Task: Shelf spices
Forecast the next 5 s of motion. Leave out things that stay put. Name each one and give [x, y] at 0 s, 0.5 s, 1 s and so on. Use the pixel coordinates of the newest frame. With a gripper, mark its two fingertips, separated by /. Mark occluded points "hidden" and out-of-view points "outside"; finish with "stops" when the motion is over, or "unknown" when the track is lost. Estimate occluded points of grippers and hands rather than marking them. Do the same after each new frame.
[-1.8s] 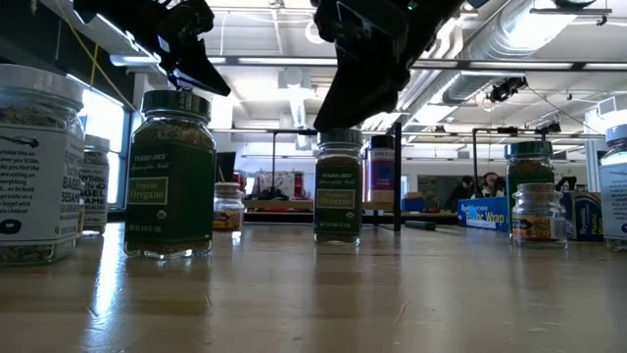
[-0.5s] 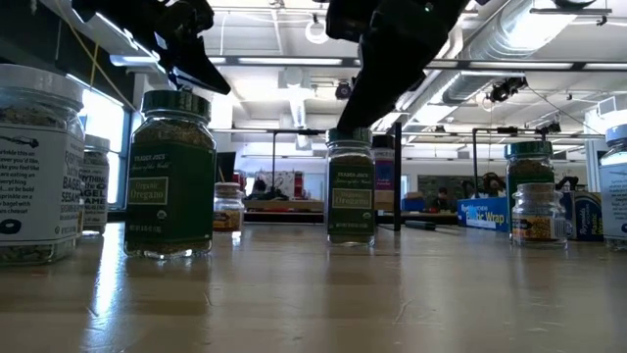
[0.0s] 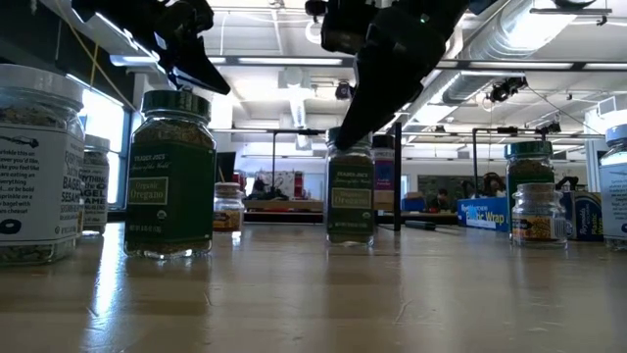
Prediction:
green oregano jar: [350, 186] [308, 93] [324, 125] [333, 176] [341, 177] stops
robot's right gripper: [339, 147]/[337, 152] [301, 55]/[305, 64] [319, 105]/[322, 109] [326, 153]/[329, 155] [336, 158]/[338, 160] [337, 158]/[339, 160] [337, 159]/[340, 161] [337, 159]/[340, 161] [336, 155]/[338, 156] [336, 125]/[338, 126] [354, 25]/[348, 38]

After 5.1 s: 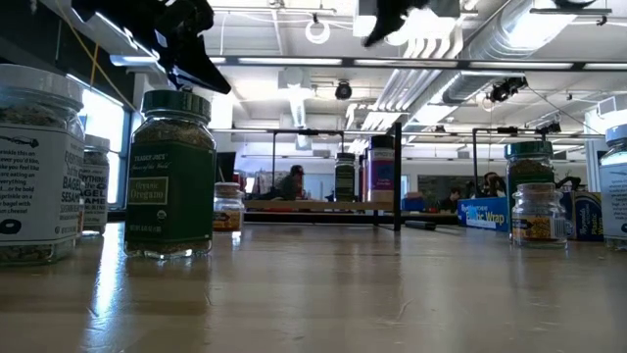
green oregano jar: [530, 191] [530, 191] [530, 191] [530, 191] [530, 191] [528, 191] [527, 191] [520, 189] [459, 177] [378, 163] [354, 178]
robot's left gripper: [231, 90]/[231, 90] [231, 89]/[231, 89] [240, 78]/[240, 78] [240, 77]/[240, 77] [237, 83]/[237, 83] [234, 91]/[234, 91] stops
robot's right gripper: [380, 35]/[371, 51] [565, 90]/[508, 105] [579, 124]/[520, 135] [504, 102]/[525, 118] [511, 128]/[558, 133] [522, 136]/[581, 132] [497, 165]/[551, 166] [509, 168]/[550, 169] [436, 145]/[460, 157] [379, 137]/[374, 145] [376, 152]/[348, 158]

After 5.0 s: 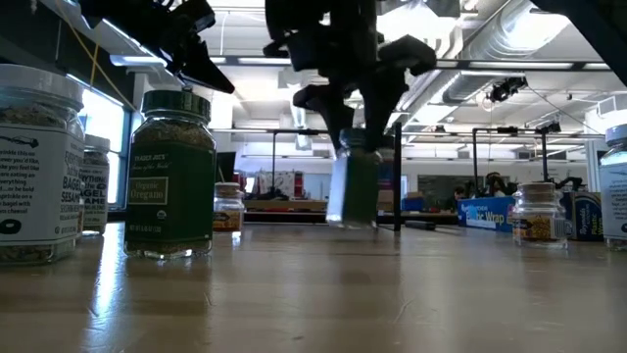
green oregano jar: [354, 178] [345, 183] [337, 187] stops
robot's right gripper: [376, 152]/[348, 158] [378, 152]/[343, 154] [370, 133]/[330, 137] [347, 100]/[356, 114] [355, 48]/[346, 91] [368, 140]/[360, 149] [403, 140]/[401, 138] [357, 132]/[388, 149] [320, 130]/[367, 147] [304, 139]/[353, 156] [303, 160]/[355, 175]

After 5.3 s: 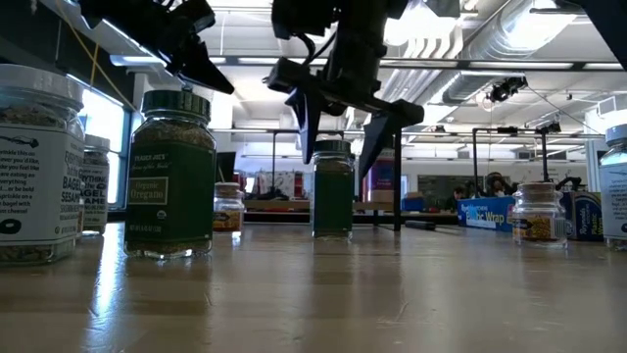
green oregano jar: [333, 189] [337, 189] [335, 187] [330, 160] [334, 150] [342, 169] stops
robot's right gripper: [309, 163]/[360, 176] [320, 166]/[350, 174] [338, 161]/[337, 170] [310, 105]/[305, 106] [339, 134]/[336, 134] [348, 155]/[343, 156] [348, 158]/[343, 158] [345, 158]/[341, 157] [344, 156]/[338, 155] [332, 123]/[330, 126] [333, 137]/[334, 137]

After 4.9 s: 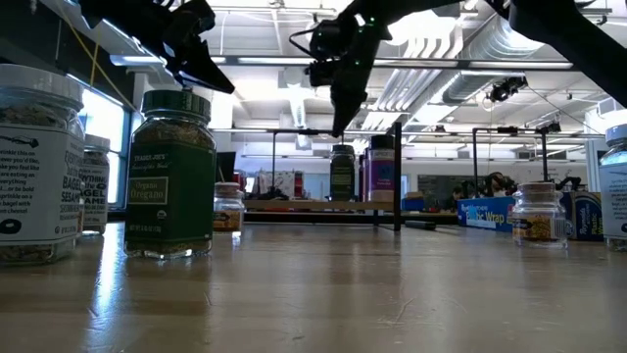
robot's left gripper: [234, 91]/[234, 91] [234, 91]/[234, 91] [234, 91]/[234, 91] [234, 91]/[234, 91] [234, 91]/[234, 91] [234, 91]/[234, 91] [234, 91]/[234, 91] [227, 92]/[227, 92] [196, 56]/[196, 56] [198, 75]/[198, 75] [190, 90]/[190, 90]
robot's right gripper: [334, 137]/[334, 137] [339, 140]/[339, 140] [344, 149]/[344, 149] [346, 150]/[346, 150] [346, 150]/[346, 150] [347, 151]/[347, 151] [345, 145]/[345, 145] [346, 101]/[346, 101] [328, 65]/[328, 65] [213, 10]/[214, 19] [150, 3]/[188, 46]

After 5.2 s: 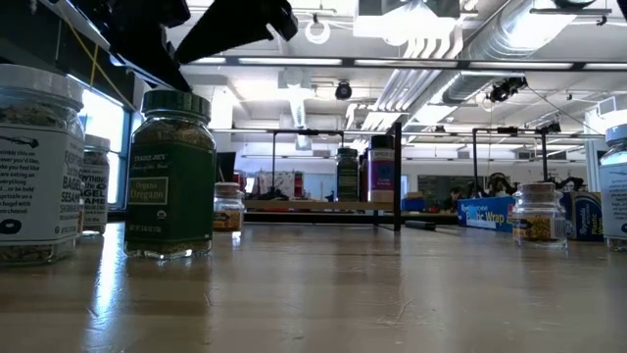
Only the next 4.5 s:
green oregano jar: [170, 176] [170, 176] [225, 172] [278, 168] [329, 164] [342, 166] stops
robot's left gripper: [189, 91]/[189, 91] [189, 91]/[189, 91] [189, 90]/[189, 90] [195, 93]/[195, 93] [198, 93]/[198, 93] [203, 87]/[203, 87] [203, 87]/[203, 87] [203, 87]/[203, 87] [268, 128]/[268, 128] [330, 172]/[330, 172]
robot's right gripper: [129, 26]/[182, 59] [150, 112]/[203, 124] [174, 129]/[200, 137] [326, 82]/[320, 84] [333, 141]/[328, 142] [337, 151]/[331, 152] [344, 159]/[337, 158] [341, 149]/[337, 147] [345, 92]/[347, 88] [348, 43]/[350, 47]

